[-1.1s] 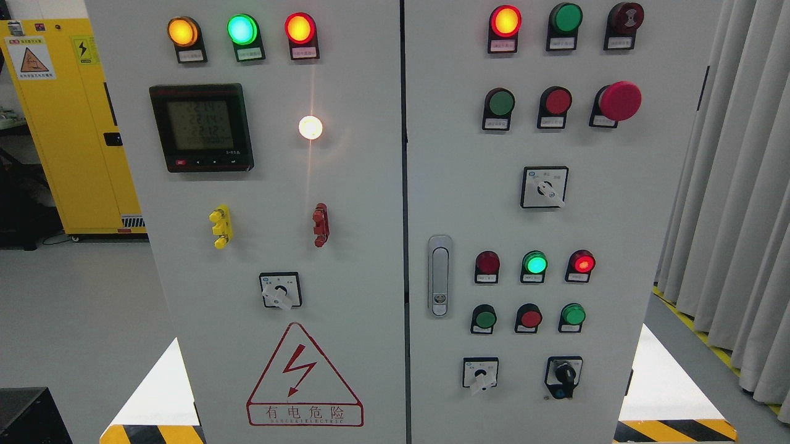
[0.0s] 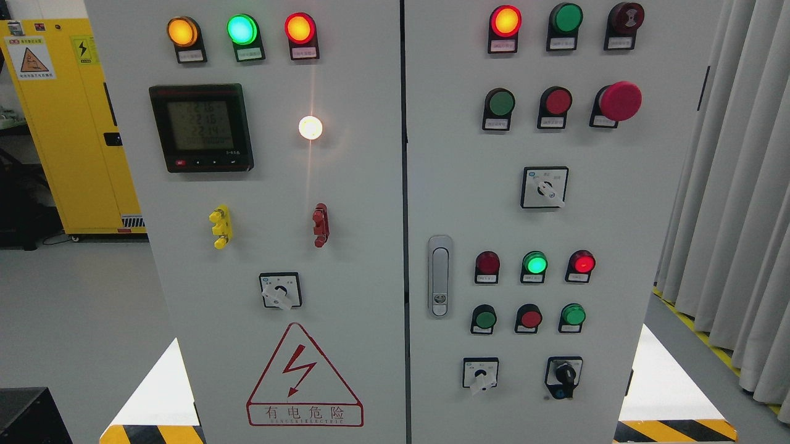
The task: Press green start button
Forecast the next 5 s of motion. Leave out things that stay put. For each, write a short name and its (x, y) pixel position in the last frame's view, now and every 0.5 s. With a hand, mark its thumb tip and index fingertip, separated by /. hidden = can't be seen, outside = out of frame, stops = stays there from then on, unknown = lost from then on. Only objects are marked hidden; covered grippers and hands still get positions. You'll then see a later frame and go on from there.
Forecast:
robot hand: outside outside (502, 438)/(511, 366) (504, 400)/(505, 333) (495, 386)/(492, 323) (490, 383)/(486, 322) (487, 381)/(483, 321) (486, 379)/(483, 319) (487, 385)/(486, 324) (488, 399)/(494, 337) (489, 414)/(501, 349)

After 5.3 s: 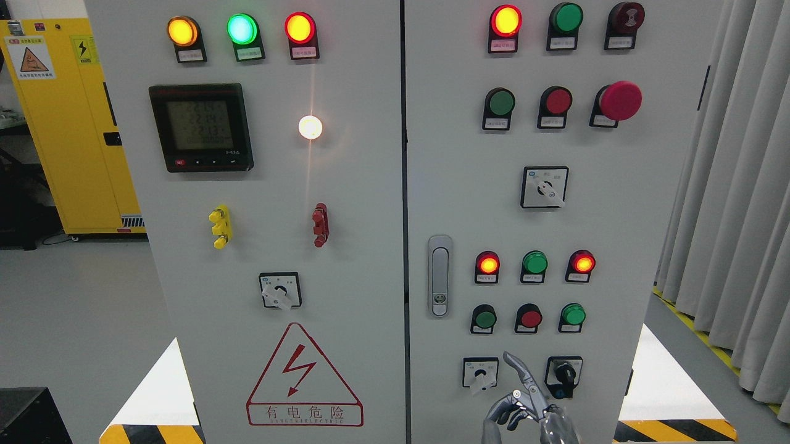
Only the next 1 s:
robot hand: (490, 423)/(506, 356) (489, 435)/(503, 372) (488, 443)/(500, 384)

